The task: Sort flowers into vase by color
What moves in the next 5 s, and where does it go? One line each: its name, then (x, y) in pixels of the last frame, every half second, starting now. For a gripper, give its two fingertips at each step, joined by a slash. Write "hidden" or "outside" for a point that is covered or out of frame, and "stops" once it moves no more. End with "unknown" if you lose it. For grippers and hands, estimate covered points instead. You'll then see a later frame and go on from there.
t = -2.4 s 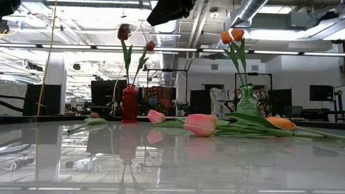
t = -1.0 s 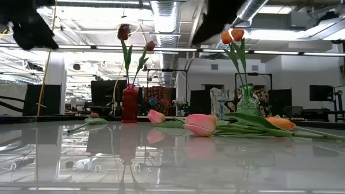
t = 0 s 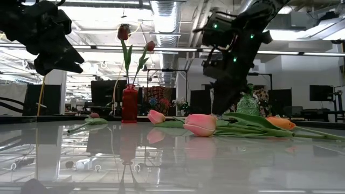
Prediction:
red tulip: (231, 124) (230, 124) (229, 124) (216, 103) (194, 68) (172, 33) (171, 26) (170, 18) (169, 11) stops
large pink tulip: (240, 127) (250, 128) (261, 128) (265, 129) stops
robot's left gripper: (82, 70)/(83, 62) (82, 70)/(82, 62) (82, 71)/(82, 62) (82, 70)/(83, 62) (93, 54)/(94, 45) (114, 35)/(114, 26) (133, 20)/(133, 9) (156, 16)/(155, 6) (172, 5)/outside outside outside
robot's right gripper: (213, 113)/(218, 114) (215, 126)/(220, 126) (214, 125)/(215, 125) (208, 102)/(208, 102) (185, 56)/(185, 56) (168, 17)/(169, 18) outside outside outside stops

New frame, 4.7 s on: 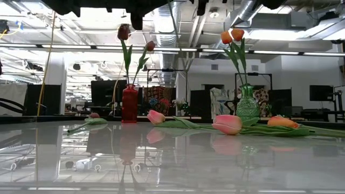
red tulip: (170, 9) hidden hidden (104, 13) hidden hidden hidden hidden hidden hidden hidden

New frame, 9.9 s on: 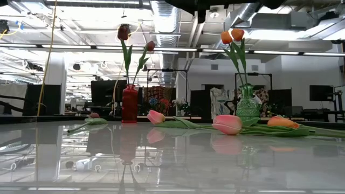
orange tulip: (259, 124) (259, 124) (259, 124) (259, 124) (259, 124) (259, 124) (259, 124) (259, 124) (261, 124) (237, 96) (212, 70)
robot's left gripper: outside outside outside outside (107, 4)/outside (119, 31)/(118, 27) (126, 50)/(125, 48) (129, 51)/(128, 49) (129, 51)/(128, 48) (138, 41)/(137, 37) (146, 12)/(145, 4)
robot's right gripper: outside outside outside/(167, 4) (170, 28)/(173, 35) (194, 69)/(197, 74) (223, 91)/(226, 94) (229, 104)/(233, 106) (236, 131)/(239, 130) (236, 129)/(237, 129) (218, 96)/(218, 96) (201, 70)/(201, 70)

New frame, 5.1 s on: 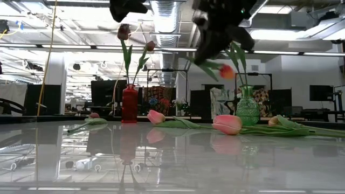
orange tulip: (207, 65) (175, 18) (170, 8) (171, 9) (171, 6) (171, 5) (162, 1) (156, 11) (154, 15) (155, 14) (157, 11)
robot's left gripper: (146, 11)/(145, 2) (146, 12)/(146, 0) outside outside outside outside outside (160, 8)/(160, 8) (159, 14)/(159, 14) (162, 10)/(162, 10) (166, 5)/(166, 5)
robot's right gripper: (196, 62)/(195, 62) (169, 16)/(169, 14) (163, 1)/outside (164, 1)/outside outside outside outside outside outside outside/(197, 3) outside/(181, 2)

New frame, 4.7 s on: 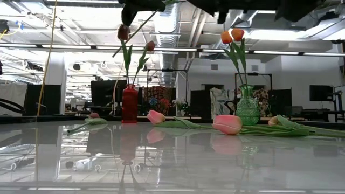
orange tulip: (156, 13) (157, 10) hidden hidden hidden hidden hidden (251, 22) (243, 35) (243, 38) (244, 43)
robot's left gripper: (164, 8)/(164, 8) (166, 4)/(166, 4) (166, 2)/(166, 2) (166, 3)/(166, 3) (162, 14)/(163, 6) (160, 17)/(162, 9) stops
robot's right gripper: outside outside/(173, 1) outside outside outside outside (255, 8)/(256, 8) (245, 21)/(246, 22) (236, 35)/(237, 35) (236, 36)/(237, 36) (238, 41)/(240, 41)

